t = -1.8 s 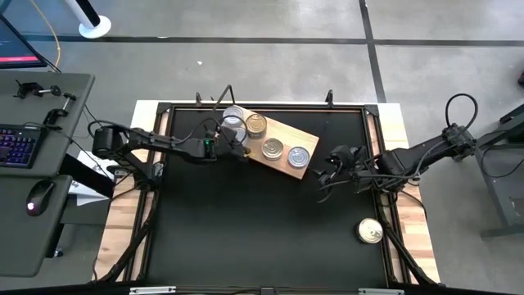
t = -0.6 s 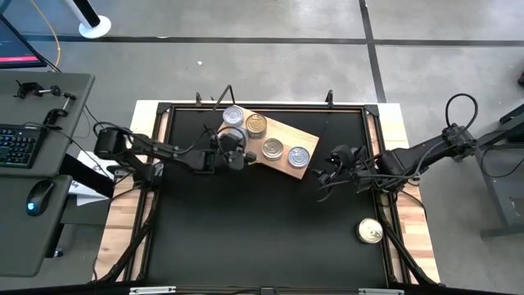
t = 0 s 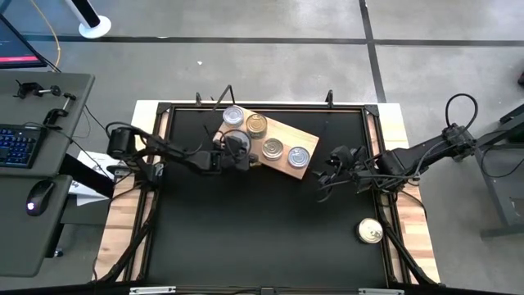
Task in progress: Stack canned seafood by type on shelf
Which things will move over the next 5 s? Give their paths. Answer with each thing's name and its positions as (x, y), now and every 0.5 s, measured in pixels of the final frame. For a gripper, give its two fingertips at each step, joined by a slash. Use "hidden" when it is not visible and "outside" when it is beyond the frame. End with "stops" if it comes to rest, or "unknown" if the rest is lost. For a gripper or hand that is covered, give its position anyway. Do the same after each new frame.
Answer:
silver seafood can: (237, 143) (246, 172) (254, 172) (254, 172) (248, 171) (244, 166) (239, 141) (236, 113) (235, 107) (234, 109) (233, 114)
left gripper: (224, 141)/(249, 148) (236, 167)/(252, 180) (229, 161)/(247, 180) (223, 156)/(226, 158) (213, 161)/(215, 163) (210, 158)/(211, 160) (217, 143)/(219, 147) (217, 125)/(223, 135) (215, 119)/(221, 129) stops
right gripper: (312, 172)/(314, 170) (312, 172)/(314, 170) (288, 191)/(291, 177) (254, 185)/(255, 164) (247, 182)/(247, 162) (242, 175)/(243, 157) (239, 150)/(237, 132) (241, 124)/(236, 103) (239, 116)/(235, 96) (239, 118)/(234, 99) (239, 121)/(233, 103)

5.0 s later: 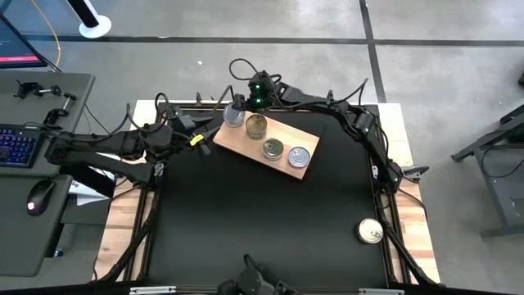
pale gold seafood can: (369, 231) (369, 231) (369, 231) (369, 231) (369, 231) (369, 231) (360, 230) (335, 228) (303, 224) (248, 211) (238, 204)
left gripper: (215, 118)/(220, 128) (215, 118)/(220, 128) (216, 122)/(222, 132) (217, 124)/(223, 134) (227, 140)/(232, 148) (242, 166)/(245, 171) (246, 186)/(247, 190) (232, 198)/(232, 200) (222, 206)/(222, 209) (230, 205)/(229, 210) (231, 198)/(228, 209)
right gripper: (239, 121)/(233, 103) (241, 119)/(233, 102) (247, 109)/(241, 95) (268, 152)/(258, 144) (303, 187)/(290, 180) (348, 216)/(332, 206) (365, 234)/(347, 222) (340, 235)/(324, 220) (307, 233)/(293, 216) (256, 221)/(246, 202) (253, 215)/(249, 197)

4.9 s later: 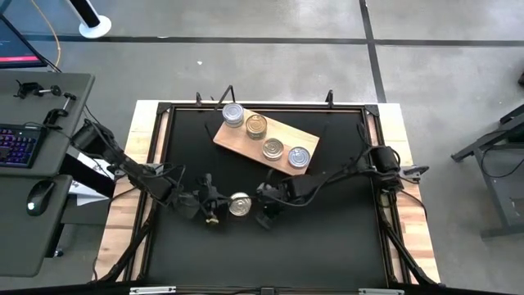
pale gold seafood can: (239, 204) (236, 205) (233, 207) (233, 206) (234, 206) (236, 201) (237, 177) (238, 152) (246, 151) (255, 151) hidden
left gripper: (232, 198)/(228, 209) (230, 199)/(227, 211) (228, 199)/(225, 214) (223, 199)/(220, 216) (208, 201)/(203, 215) (201, 200)/(198, 212) (204, 192)/(202, 199) (206, 184)/(206, 187) (212, 188)/(212, 190) (218, 191)/(218, 193) (222, 192)/(221, 195)
right gripper: (254, 216)/(250, 197) (248, 215)/(244, 197) (242, 215)/(238, 198) (240, 213)/(234, 197) (243, 210)/(232, 196) (241, 208)/(231, 193) (240, 185)/(233, 168) (240, 162)/(235, 144) (247, 162)/(243, 143) (254, 161)/(252, 142) (260, 161)/(259, 141)

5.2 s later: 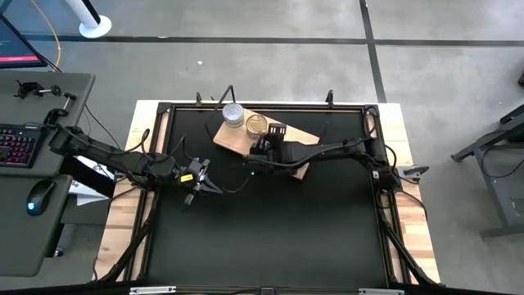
left gripper: (223, 192)/(222, 194) (225, 186)/(224, 188) (225, 184)/(224, 187) (224, 182)/(223, 185) (228, 173)/(227, 176) (224, 161)/(224, 164) (208, 159)/(208, 161) (207, 167)/(207, 170) stops
right gripper: (262, 161)/(261, 140) (271, 158)/(267, 136) (273, 157)/(269, 135) (271, 160)/(266, 135) (284, 178)/(281, 155) (306, 199)/(305, 179) (309, 197)/(310, 177) (309, 198)/(309, 179) (313, 189)/(313, 183) (319, 182)/(319, 179) (324, 176)/(324, 173)

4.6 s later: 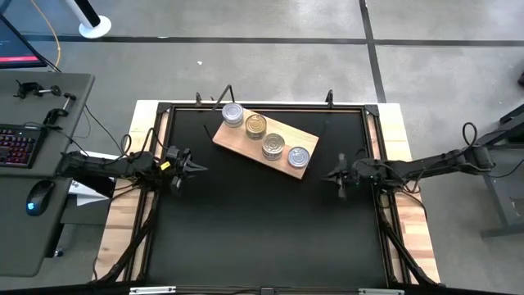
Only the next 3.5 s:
right gripper: (320, 180)/(320, 178) (325, 174)/(325, 172) (331, 168)/(331, 166) stops

